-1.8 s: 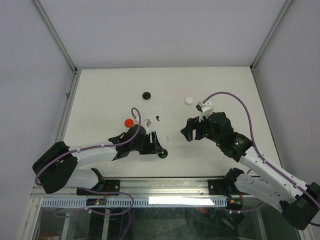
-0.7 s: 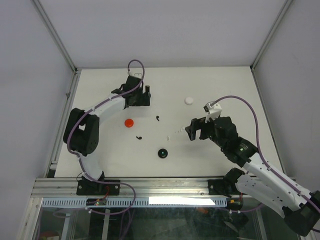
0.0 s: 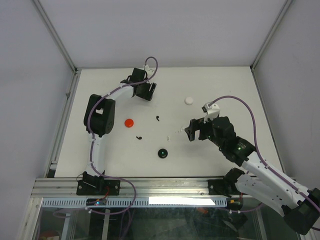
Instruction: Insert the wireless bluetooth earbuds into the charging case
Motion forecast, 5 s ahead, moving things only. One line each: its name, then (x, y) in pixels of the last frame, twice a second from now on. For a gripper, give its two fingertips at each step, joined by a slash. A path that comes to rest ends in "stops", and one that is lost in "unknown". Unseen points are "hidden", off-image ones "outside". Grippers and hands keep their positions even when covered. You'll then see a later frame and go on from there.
round black charging case: (146, 95) (146, 95) (148, 103) hidden hidden (171, 119) (172, 120) (172, 121) (174, 120) stops
robot's left gripper: (143, 95)/(152, 98) (144, 96)/(150, 98) (144, 102)/(150, 106) (153, 107)/(157, 114) (164, 112)/(164, 121) (170, 116)/(169, 126) (171, 117)/(170, 126) (171, 116)/(169, 129) (166, 117)/(170, 132) (164, 115)/(168, 126) (170, 117)/(171, 125)
robot's right gripper: (186, 129)/(201, 123) (186, 129)/(201, 124) (183, 132)/(198, 127) (180, 131)/(193, 126) (175, 125)/(185, 119) (171, 121)/(176, 116) (170, 124)/(173, 121) (171, 124)/(172, 123) (174, 123)/(175, 122) stops

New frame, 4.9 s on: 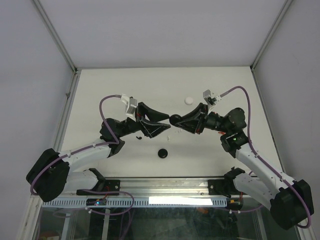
round black charging case: (175, 119) (175, 121) (175, 122) (174, 123) (173, 125) (173, 129) stops
robot's left gripper: (169, 116)/(170, 125) (172, 120)/(172, 124) (173, 122)/(173, 123) (171, 122)/(172, 123) (170, 126)/(170, 128) (170, 129)/(170, 131) (170, 129)/(170, 131) (170, 129)/(170, 131) (170, 128)/(170, 131) (170, 128)/(170, 130) (168, 121)/(170, 132)
robot's right gripper: (175, 123)/(176, 120) (175, 124)/(175, 121) (175, 125)/(175, 122) (175, 131)/(176, 123) (173, 135)/(173, 126) (171, 135)/(171, 126) (171, 132)/(171, 129) stops

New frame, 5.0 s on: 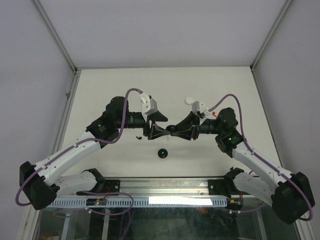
round black charging case: (171, 129) (171, 128) (172, 127) (174, 126) (175, 124) (179, 123) (181, 124) stops
robot's left gripper: (168, 121)/(170, 133) (170, 121)/(172, 132) (170, 118)/(173, 129) (166, 112)/(172, 124) (162, 107)/(171, 120) (143, 118)/(157, 124) (140, 134)/(154, 140) (139, 135)/(152, 141) (138, 139)/(151, 144) (139, 137)/(150, 140) (138, 138)/(146, 140)
robot's right gripper: (170, 132)/(170, 129) (170, 131)/(171, 128) (171, 131)/(171, 128) (172, 132)/(172, 128) (172, 130)/(173, 126) (178, 128)/(179, 125) stops

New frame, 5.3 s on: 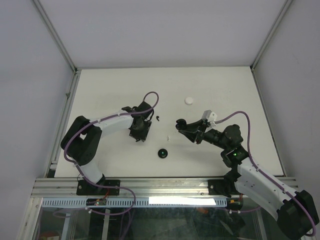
round black charging case: (181, 125) (181, 125) (180, 125) (179, 122) (177, 117) (175, 116) (175, 117) (175, 117) stops
black earbud: (138, 140) (138, 140) (142, 137) hidden (164, 115) hidden hidden hidden hidden hidden hidden
robot's left gripper: (138, 139)/(144, 141) (139, 139)/(141, 140) (147, 131)/(149, 131) (157, 117)/(159, 117) (164, 115)/(165, 115) (172, 117)/(173, 118) (175, 117)/(175, 119) (176, 118)/(177, 120) (176, 116)/(176, 118) (176, 119)/(177, 120) (174, 119)/(175, 120)
robot's right gripper: (179, 129)/(181, 126) (179, 129)/(181, 126) (178, 130)/(180, 127) (176, 127)/(178, 124) (174, 120)/(176, 117) (172, 120)/(174, 117) (172, 122)/(174, 118) stops

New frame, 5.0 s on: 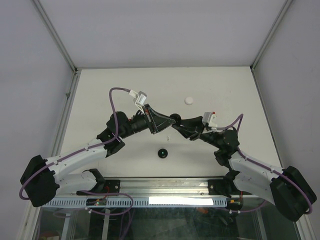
round black charging case: (175, 119) (175, 119) (175, 119) (175, 119) (174, 120) (174, 121) (171, 128) (169, 129) (178, 121) (184, 120) (186, 120)
robot's left gripper: (174, 119)/(175, 120) (174, 119)/(175, 120) (173, 118)/(176, 120) (173, 117)/(177, 120) (173, 119)/(177, 123) (173, 120)/(176, 126) (173, 120)/(175, 128) (171, 115)/(175, 127) (157, 108)/(169, 115) (152, 111)/(164, 114) (152, 115)/(161, 118)
robot's right gripper: (172, 123)/(174, 120) (172, 124)/(174, 120) (172, 124)/(174, 120) (172, 124)/(173, 121) (171, 126)/(172, 122) (169, 127)/(170, 123) (166, 131)/(167, 128) (166, 134)/(166, 130) (175, 125)/(177, 123) (182, 124)/(185, 121) (183, 124)/(186, 122)

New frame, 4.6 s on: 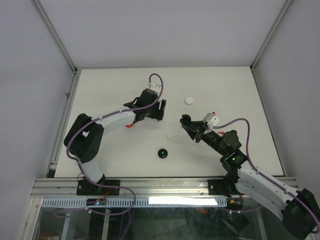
round black charging case: (186, 120) (186, 120) (186, 121) (186, 121) (185, 121) (184, 120) (181, 119) (179, 119) (178, 120) stops
robot's left gripper: (152, 112)/(163, 115) (153, 116)/(160, 119) (155, 116)/(160, 118) (157, 117)/(160, 118) (156, 119)/(158, 120) (159, 112)/(161, 113) (158, 107)/(161, 108) (166, 111)/(168, 114) (172, 114)/(173, 116) (176, 117)/(177, 120) (176, 118)/(177, 121)
robot's right gripper: (183, 124)/(185, 121) (183, 124)/(186, 122) (183, 124)/(186, 122) (183, 124)/(186, 122) (183, 125)/(185, 123) (181, 124)/(183, 121) (178, 123)/(180, 120) (176, 123)/(177, 120) (174, 125)/(175, 122) stops

